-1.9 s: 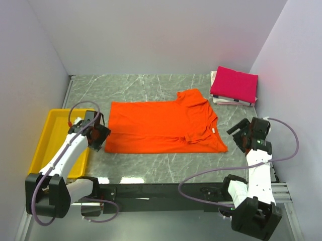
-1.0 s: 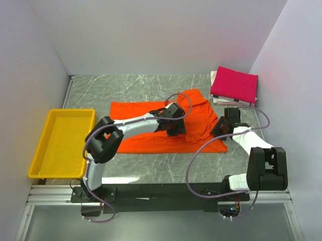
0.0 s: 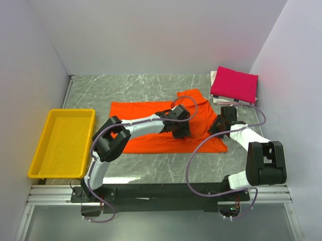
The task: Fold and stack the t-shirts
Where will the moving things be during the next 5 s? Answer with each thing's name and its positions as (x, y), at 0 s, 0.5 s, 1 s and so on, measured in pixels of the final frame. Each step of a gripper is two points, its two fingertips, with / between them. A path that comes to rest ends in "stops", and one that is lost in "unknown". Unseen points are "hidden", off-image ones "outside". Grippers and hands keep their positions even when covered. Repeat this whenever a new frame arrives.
robot's left gripper: (184, 138)/(191, 137) (183, 138)/(190, 137) (182, 137)/(189, 136) (176, 132)/(183, 130) (171, 131)/(178, 129) (175, 131)/(179, 130) (186, 138)/(188, 138) (188, 135)/(190, 135) (180, 124)/(183, 124) (153, 116)/(160, 112) (118, 139)/(123, 133)
robot's right gripper: (208, 132)/(211, 134) (208, 132)/(211, 134) (209, 133)/(209, 133) (203, 117)/(203, 117) (198, 111)/(198, 111) (196, 110)/(198, 113) (205, 115)/(208, 119) (212, 138)/(214, 140) (217, 143)/(218, 145) (221, 142)/(222, 143) (204, 131)/(207, 134)

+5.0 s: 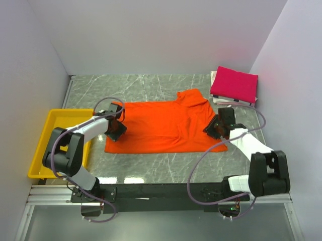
orange t-shirt: (167, 126) (167, 126) (167, 128) (165, 135) (164, 139) stops
robot's left gripper: (118, 139)/(123, 133) (114, 140)/(118, 133) (113, 141)/(117, 134) (111, 149)/(115, 141) (106, 138)/(111, 130) (108, 114)/(112, 109) (111, 115)/(113, 112) (112, 114)/(112, 114) stops
robot's right gripper: (204, 130)/(207, 133) (201, 131)/(210, 140) (205, 135)/(213, 145) (208, 142)/(216, 152) (211, 129)/(220, 139) (206, 105)/(216, 112) (204, 100)/(213, 106) (199, 104)/(208, 109) (201, 106)/(206, 109) (200, 109)/(200, 109) (202, 101)/(202, 101)

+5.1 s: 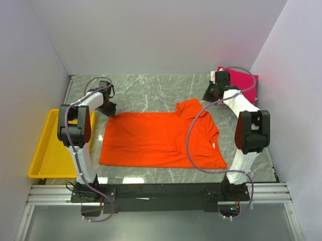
orange t-shirt: (164, 139) (164, 139) (164, 139) (164, 139) (164, 139) (163, 140) (163, 142) (163, 144) (163, 146) stops
robot's left gripper: (113, 116)/(113, 116) (114, 116)/(114, 116) (114, 116)/(114, 116) (114, 116)/(114, 116) (112, 116)/(112, 116) (111, 117)/(111, 117) (109, 114)/(109, 114) (107, 120)/(107, 120) (106, 128)/(106, 128) (104, 131)/(104, 131) (105, 135)/(105, 135)
robot's right gripper: (203, 99)/(203, 99) (203, 107)/(206, 108) (203, 110)/(204, 111) (206, 113)/(206, 113) (208, 113)/(208, 113) (210, 115)/(210, 115) (212, 119)/(212, 119) (214, 123)/(214, 123) (214, 132)/(214, 132) (214, 137)/(214, 137) (214, 139)/(214, 140)

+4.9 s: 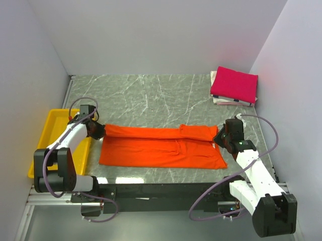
robot's left gripper: (104, 134)/(104, 134) (101, 136)/(106, 129) (138, 122)/(142, 120) (176, 120)/(181, 119) (179, 123)/(185, 122) (182, 125)/(184, 125) (183, 123)/(183, 123) (185, 125)/(185, 125) (183, 138)/(183, 138) (184, 144)/(184, 144) (182, 151)/(182, 151)
robot's right gripper: (214, 138)/(214, 138) (210, 137)/(217, 142) (202, 122)/(208, 125) (206, 123)/(211, 126) (207, 121)/(212, 125) (207, 122)/(213, 125) (207, 121)/(212, 125) (208, 122)/(213, 125) (207, 126)/(212, 129) (208, 128)/(213, 131) (208, 131)/(213, 134)

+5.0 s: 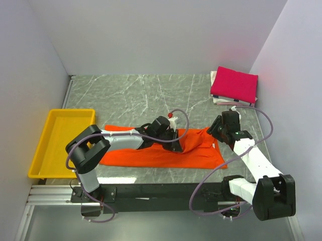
robot's left gripper: (182, 151)/(182, 151) (180, 155)/(184, 156) (173, 142)/(178, 142) (169, 128)/(174, 127) (185, 134)/(191, 134) (189, 141)/(192, 141) (195, 149)/(197, 150) (194, 156)/(201, 159) (179, 151)/(184, 152) (133, 129)/(137, 126) (119, 137)/(123, 133)
robot's right gripper: (208, 131)/(213, 134) (205, 132)/(210, 135) (196, 132)/(202, 134) (197, 141)/(198, 141) (198, 133)/(208, 137) (201, 128)/(211, 132) (204, 127)/(214, 132) (205, 130)/(215, 135) (200, 138)/(207, 142) (190, 137)/(196, 140) (201, 134)/(206, 139)

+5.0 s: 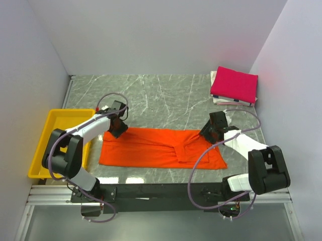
robot's left gripper: (120, 136)/(124, 132) (113, 142)/(117, 138) (114, 140)/(117, 136) (114, 140)/(116, 138) (114, 139)/(114, 139) (109, 140)/(112, 137) (107, 142)/(110, 139) (107, 138)/(107, 138) (104, 140)/(107, 136) (107, 140)/(107, 140) (105, 137)/(105, 137)
robot's right gripper: (200, 134)/(206, 138) (205, 133)/(211, 138) (182, 132)/(189, 135) (165, 139)/(172, 139) (168, 142)/(175, 142) (168, 144)/(174, 144) (166, 144)/(173, 144) (167, 145)/(174, 145) (168, 144)/(174, 144) (167, 144)/(174, 144) (170, 142)/(176, 142)

